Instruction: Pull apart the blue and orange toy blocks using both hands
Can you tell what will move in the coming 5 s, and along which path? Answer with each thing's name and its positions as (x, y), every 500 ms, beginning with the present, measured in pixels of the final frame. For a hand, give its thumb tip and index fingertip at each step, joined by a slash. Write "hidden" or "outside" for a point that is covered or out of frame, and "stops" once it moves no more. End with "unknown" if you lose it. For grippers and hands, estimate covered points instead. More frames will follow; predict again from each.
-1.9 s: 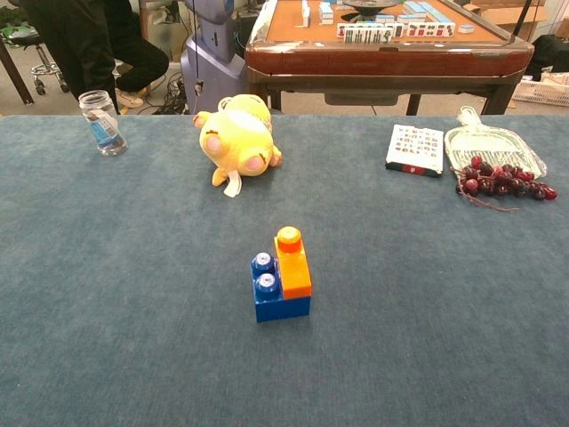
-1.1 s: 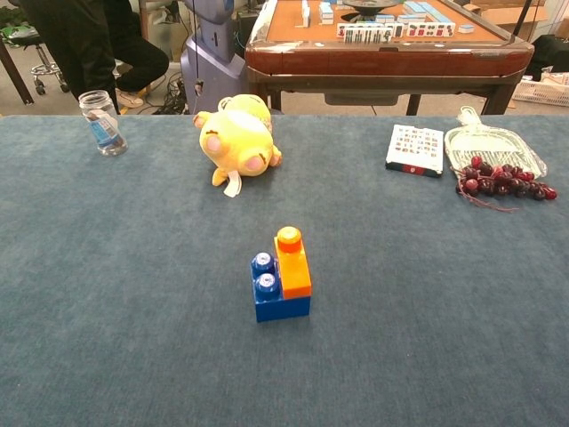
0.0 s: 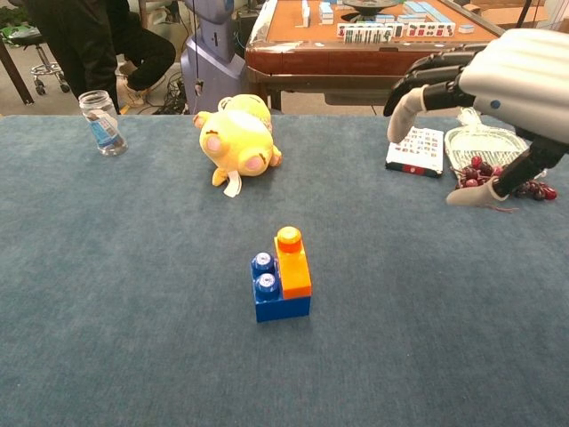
right robot hand: (449, 199)/(394, 140) (413, 228)/(349, 168) (380, 240)/(316, 189) (361, 248)/(293, 204) (344, 249)/(275, 212) (334, 251)/(265, 216) (324, 254)/(253, 221) (321, 257)/(252, 226) (320, 258)/(256, 230) (320, 260)/(287, 240) (318, 264)/(290, 243)

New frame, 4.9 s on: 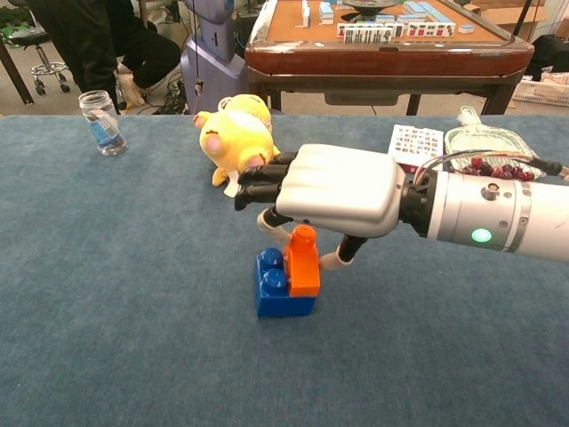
blue toy block: (285, 284) (282, 283) (286, 260) (301, 225) (316, 182) (325, 136) (317, 114) (302, 106) (281, 106) (261, 107) (246, 110)
orange toy block: (302, 261) (298, 262) (304, 245) (323, 211) (339, 167) (348, 117) (334, 95) (316, 86) (292, 86) (270, 88) (254, 90)
left robot hand: outside outside outside outside (16, 206)/(42, 133) (66, 193)/(85, 106) (118, 183)/(126, 103) (155, 170)/(155, 99) (183, 157)/(180, 92) (204, 149)/(202, 89) (211, 149)/(209, 90)
right robot hand: (319, 263)/(291, 242) (313, 264)/(285, 246) (319, 248)/(295, 227) (337, 217)/(319, 190) (353, 177)/(339, 143) (359, 129)/(349, 92) (342, 105)/(337, 67) (321, 95)/(320, 59) (298, 95)/(297, 60) (275, 97)/(275, 63) (258, 99)/(258, 65)

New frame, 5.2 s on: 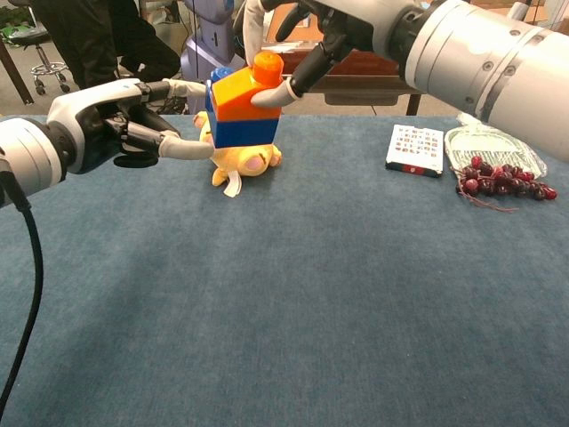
blue toy block: (242, 110) (240, 111) (236, 112) (233, 118) (233, 123) (231, 126) (228, 132) (226, 149) (217, 185) (207, 218) (201, 231)
orange toy block: (249, 91) (246, 92) (242, 93) (239, 99) (238, 103) (236, 104) (237, 102) (251, 99) (310, 129) (349, 189) (393, 207)
left robot hand: (212, 150)/(210, 91) (218, 153)/(212, 91) (221, 150)/(210, 91) (222, 147)/(206, 95) (223, 150)/(206, 103) (224, 151)/(207, 105) (222, 155)/(205, 108) (222, 164)/(207, 118) (220, 196)/(213, 149) (208, 221)/(216, 155) (127, 213)/(144, 136)
right robot hand: (253, 100)/(253, 66) (251, 101)/(251, 67) (246, 101)/(247, 68) (243, 108)/(244, 74) (241, 112)/(242, 78) (239, 113)/(241, 79) (239, 111)/(241, 78) (253, 108)/(256, 74) (312, 133)/(308, 91) (356, 169)/(329, 84) (440, 168)/(400, 71)

